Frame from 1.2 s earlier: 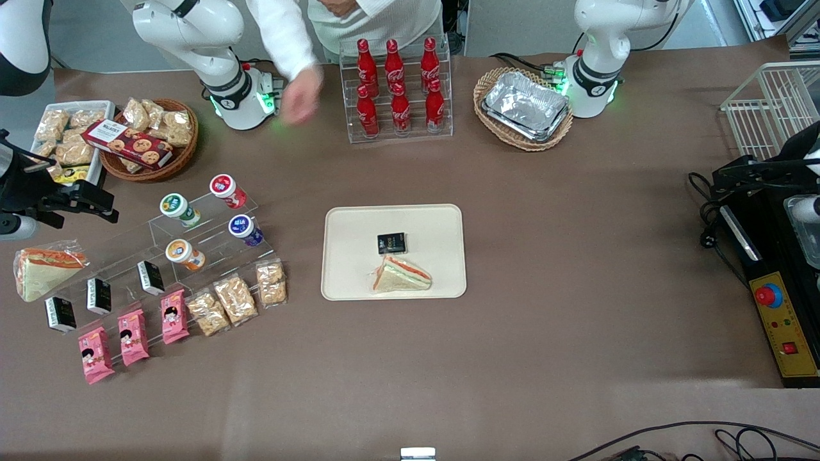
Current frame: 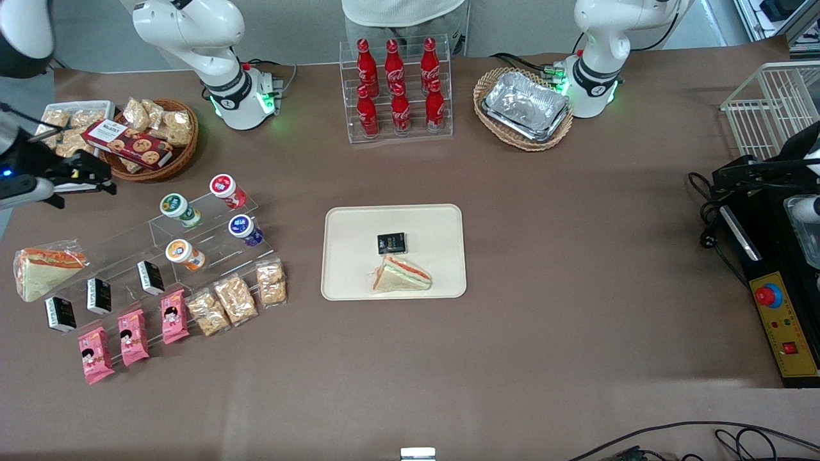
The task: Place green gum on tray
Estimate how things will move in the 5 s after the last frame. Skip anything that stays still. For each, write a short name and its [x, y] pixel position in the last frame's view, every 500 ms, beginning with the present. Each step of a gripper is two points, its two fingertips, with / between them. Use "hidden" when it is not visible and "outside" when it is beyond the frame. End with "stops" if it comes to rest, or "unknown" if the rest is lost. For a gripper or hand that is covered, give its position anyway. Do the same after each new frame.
green-lidded gum bottle: [179, 209] [179, 209] [179, 209] [179, 209] [179, 210] [177, 211] [158, 206] [125, 197] [168, 202] [237, 213] [306, 223]
gripper: [66, 204]/[114, 191] [105, 198]/[147, 186] [130, 211]/[169, 200] [148, 216]/[185, 206] [154, 220]/[188, 211] [163, 220]/[184, 215] [144, 219]/[167, 213] [102, 200]/[129, 194] [146, 205]/[173, 203] [242, 208]/[267, 212] [304, 227]/[324, 233]

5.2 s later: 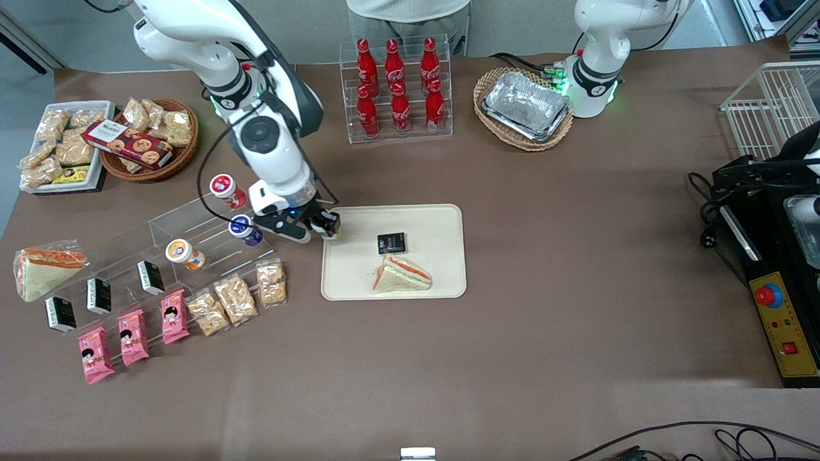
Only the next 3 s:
gripper: [314, 228]/[332, 234] [330, 230]/[347, 236] [323, 227]/[351, 238] [322, 229]/[350, 240] [298, 214]/[333, 225] [271, 184]/[315, 192] [176, 205]/[225, 205]

